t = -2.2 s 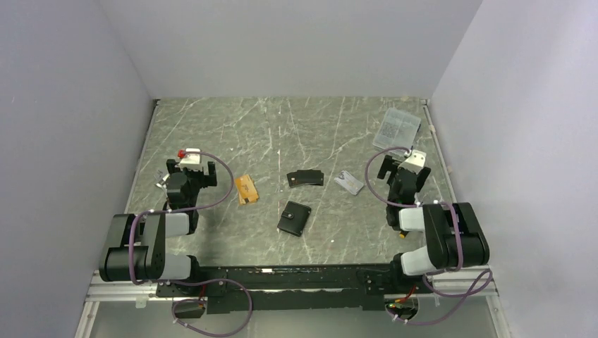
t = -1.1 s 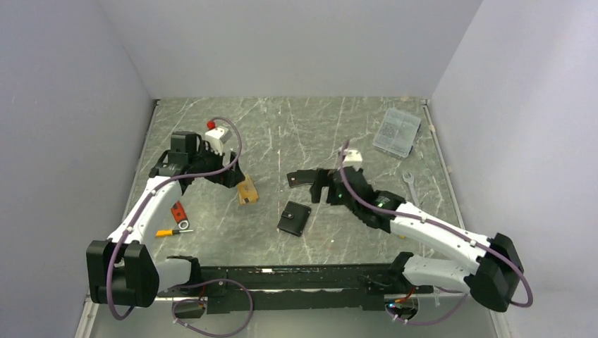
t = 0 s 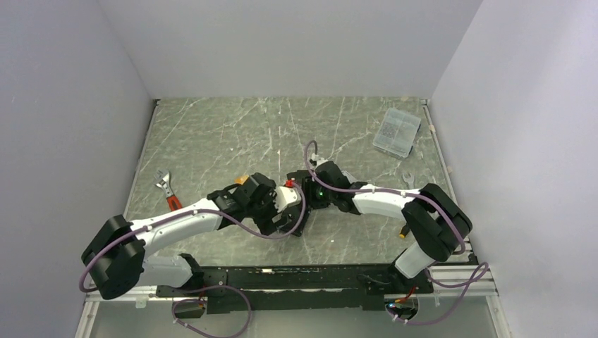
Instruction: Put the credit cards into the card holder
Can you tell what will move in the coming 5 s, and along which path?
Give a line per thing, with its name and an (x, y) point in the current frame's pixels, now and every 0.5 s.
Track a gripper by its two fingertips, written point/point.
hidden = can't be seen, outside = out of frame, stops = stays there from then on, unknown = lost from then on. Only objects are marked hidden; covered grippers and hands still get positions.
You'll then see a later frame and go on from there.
black card holder: (294, 218) (296, 220) (302, 227) (304, 226) (305, 227) (299, 228) (299, 229) (302, 227) (303, 225) (303, 224) (302, 212)
robot's left gripper: (269, 204)/(279, 228) (278, 204)/(282, 229) (279, 190)/(288, 212) (274, 188)/(286, 208) (274, 217)/(286, 233) (285, 216)/(295, 228) (292, 217)/(292, 217) (297, 213)/(297, 213) (300, 211)/(300, 211) (300, 211)/(300, 211) (286, 183)/(295, 195)
robot's right gripper: (297, 204)/(306, 203) (311, 220)/(315, 220) (310, 238)/(322, 238) (316, 215)/(335, 215) (313, 224)/(324, 224) (312, 231)/(314, 231) (309, 232)/(319, 232) (312, 220)/(327, 218) (306, 219)/(319, 215) (302, 219)/(307, 218) (305, 212)/(306, 211)

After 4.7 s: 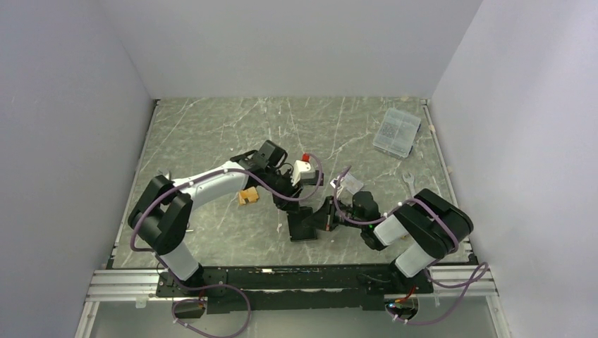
black card holder: (302, 224) (303, 201) (292, 183) (282, 182) (274, 179) (273, 179) (277, 184) stops
robot's left gripper: (298, 204)/(300, 211) (286, 176)/(292, 186) (287, 185)/(289, 190) (281, 183)/(281, 183) (273, 179)/(274, 179) (273, 179)/(273, 179) (277, 184)/(278, 184) (280, 188)/(280, 188) (279, 186)/(280, 187) (277, 184)/(278, 186) (276, 177)/(276, 177)
robot's right gripper: (303, 221)/(304, 221) (306, 198)/(307, 197) (295, 182)/(296, 181) (287, 178)/(298, 176) (279, 173)/(293, 172) (279, 180)/(291, 180) (281, 172)/(301, 171) (287, 171)/(294, 169) (289, 169)/(289, 169) (289, 170)/(289, 170) (285, 170)/(294, 168)

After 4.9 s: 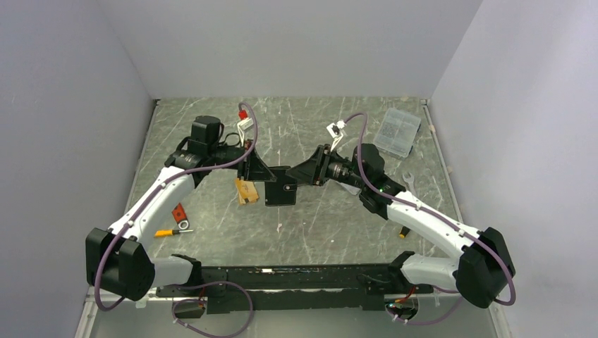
black card holder: (280, 186) (275, 184) (272, 182) hidden hidden (272, 181) (272, 181) (276, 184) (281, 190) (288, 202) (299, 209)
robot's left gripper: (276, 178)/(276, 178) (269, 173)/(269, 173) (269, 175)/(269, 175) (268, 174)/(268, 174) (267, 173)/(267, 173) (268, 173)/(268, 173) (269, 175)/(269, 175) (273, 178)/(273, 178) (276, 181)/(276, 181) (279, 190)/(281, 190) (268, 193)/(275, 194)
robot's right gripper: (287, 171)/(292, 170) (277, 177)/(295, 172) (272, 177)/(287, 172) (274, 178)/(283, 175) (274, 177)/(274, 177) (281, 178)/(281, 178) (304, 179)/(304, 179) (291, 187)/(314, 183) (292, 188)/(301, 186) (302, 197)/(302, 197) (313, 218)/(313, 218)

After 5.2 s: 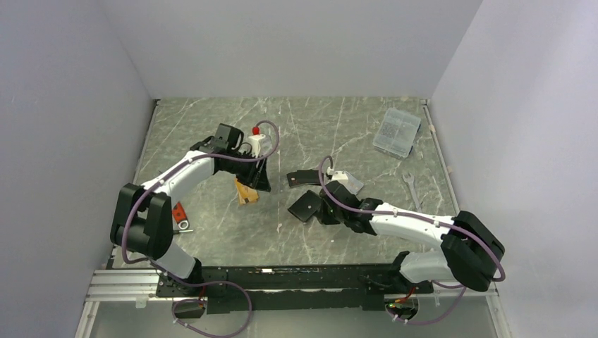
robot's left gripper: (264, 186)/(270, 189) (246, 183)/(253, 186) (235, 191)/(243, 190) (235, 190)/(243, 189) (237, 183)/(242, 182) (235, 182)/(236, 181) (233, 185)/(237, 184) (236, 183)/(240, 181) (238, 180)/(242, 179) (244, 177)/(246, 176) (248, 174)/(249, 174)
robot's right gripper: (319, 215)/(320, 215) (311, 219)/(329, 216) (276, 185)/(289, 183) (262, 182)/(273, 181) (256, 183)/(267, 183) (253, 183)/(264, 183) (251, 184)/(263, 184) (248, 182)/(260, 182) (246, 180)/(256, 181) (247, 179)/(256, 180) (256, 180)/(259, 181)

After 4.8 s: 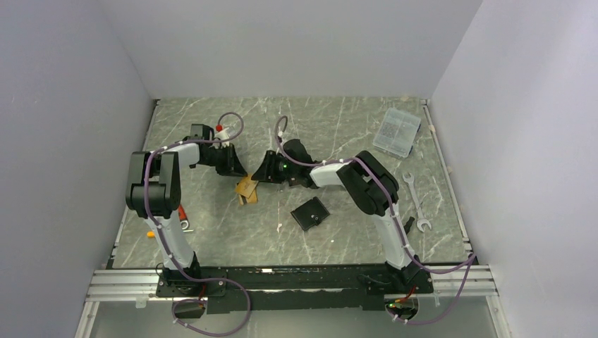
robot's left gripper: (247, 174)/(247, 174) (250, 173)/(251, 173) (252, 176)/(253, 176) (243, 173)/(245, 173) (234, 195)/(236, 194) (234, 194)/(236, 194) (234, 193)/(237, 192) (236, 191)/(240, 190) (239, 192)/(243, 191) stops
robot's right gripper: (252, 179)/(259, 181) (263, 182)/(265, 183) (262, 180)/(265, 183) (254, 186)/(261, 188) (250, 188)/(258, 189) (260, 186)/(271, 188) (258, 183)/(268, 185) (253, 185)/(263, 187) (249, 188)/(259, 190) stops

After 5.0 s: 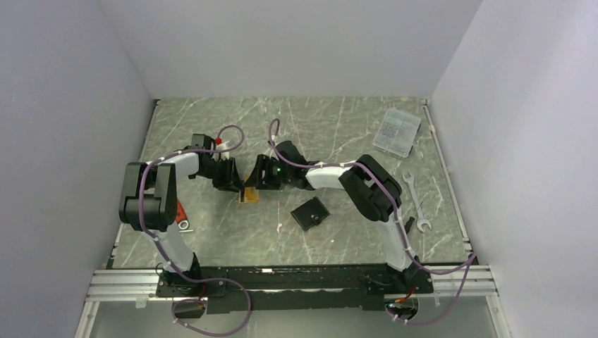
gold credit card: (251, 190) (251, 190) (252, 190) (252, 190) (253, 191) (253, 191) (253, 191) (255, 192) (267, 193) (272, 195) (286, 205)
robot's left gripper: (241, 190)/(245, 189) (245, 185)/(249, 184) (249, 186)/(254, 186) (252, 184)/(256, 184) (251, 185)/(256, 186) (244, 185)/(257, 187) (247, 186)/(260, 188) (249, 187)/(262, 189) (251, 188)/(263, 190) (248, 188)/(260, 188) (236, 166)/(249, 168)
robot's right gripper: (245, 186)/(255, 188) (247, 189)/(257, 192) (253, 189)/(262, 194) (254, 189)/(263, 194) (254, 188)/(263, 194) (254, 188)/(263, 194) (257, 189)/(265, 195) (259, 189)/(267, 196) (262, 190)/(269, 196) (268, 193)/(269, 193) (266, 178)/(266, 178)

